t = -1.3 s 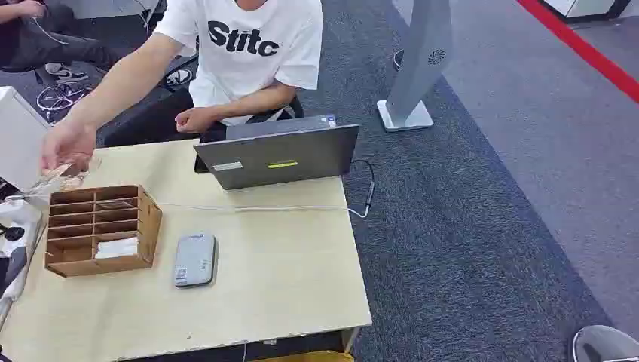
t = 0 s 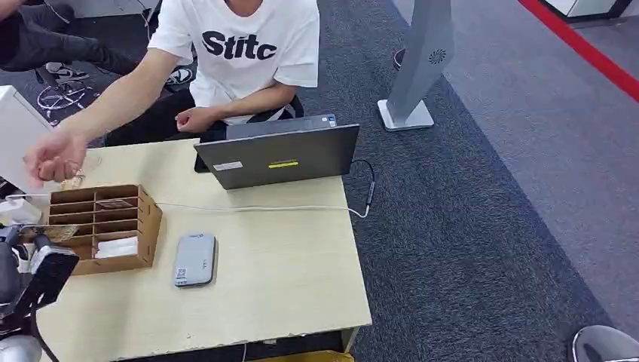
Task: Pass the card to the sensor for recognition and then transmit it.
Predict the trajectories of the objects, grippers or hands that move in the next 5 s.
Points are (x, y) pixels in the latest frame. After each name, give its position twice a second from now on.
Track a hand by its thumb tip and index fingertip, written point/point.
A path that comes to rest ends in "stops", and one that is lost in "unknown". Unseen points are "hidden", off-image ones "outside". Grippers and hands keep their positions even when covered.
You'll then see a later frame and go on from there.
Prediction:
tan card: (57, 233) (95, 232) (134, 230) (167, 234) (180, 242) (187, 253) (168, 240) (149, 228) (85, 172) (49, 140) hidden
robot hand: (42, 238)/(22, 229) (84, 235)/(69, 225) (126, 232)/(117, 222) (163, 234)/(160, 223) (177, 243)/(174, 232) (184, 255)/(181, 244) (165, 243)/(161, 232) (146, 232)/(141, 221) (77, 179)/(70, 167) (42, 163)/(31, 140) (76, 190)/(59, 143)
human hand on the left: (28, 163)/(37, 186) (69, 153)/(73, 171) (110, 144)/(110, 155) (144, 136)/(140, 143) (144, 136)/(140, 143) (145, 136)/(141, 143) (139, 111)/(138, 120) (134, 85)/(135, 98) (68, 126)/(78, 139) (40, 136)/(29, 141) (52, 149)/(32, 148)
human hand on the right: (177, 117)/(181, 126) (179, 116)/(181, 124) (182, 114)/(181, 122) (184, 113)/(182, 120) (185, 112)/(183, 119) (186, 111)/(183, 118) (181, 110)/(181, 118) (176, 109)/(179, 117) (177, 100)/(179, 110) stops
background person's hand: outside outside outside outside outside (44, 5)/(45, 12) (50, 42)/(49, 49) (56, 78)/(54, 86) stops

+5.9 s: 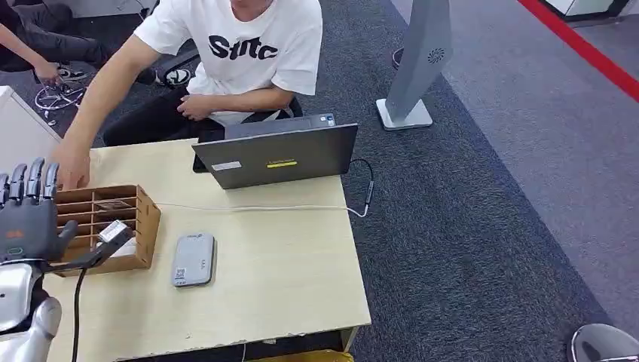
thin brownish card: (115, 204) (113, 204) (112, 205) (111, 206) (110, 208) (103, 207) (97, 206) (90, 205) (42, 193) (38, 179) (46, 165)
robot hand: (73, 222)/(54, 163) (84, 220)/(63, 162) (96, 217)/(73, 160) (97, 214)/(80, 174) (96, 210)/(86, 191) (90, 210)/(81, 193) (84, 211)/(76, 196) (78, 211)/(71, 198) (24, 170)/(17, 158) (17, 166)/(4, 154) (23, 171)/(1, 158)
human hand on the left: (68, 188)/(57, 186) (82, 183)/(66, 182) (97, 177)/(75, 178) (99, 181)/(75, 182) (99, 187)/(73, 189) (96, 187)/(70, 190) (92, 187)/(67, 191) (89, 187)/(64, 192) (78, 170)/(60, 172) (66, 163)/(51, 167) (55, 159)/(40, 165)

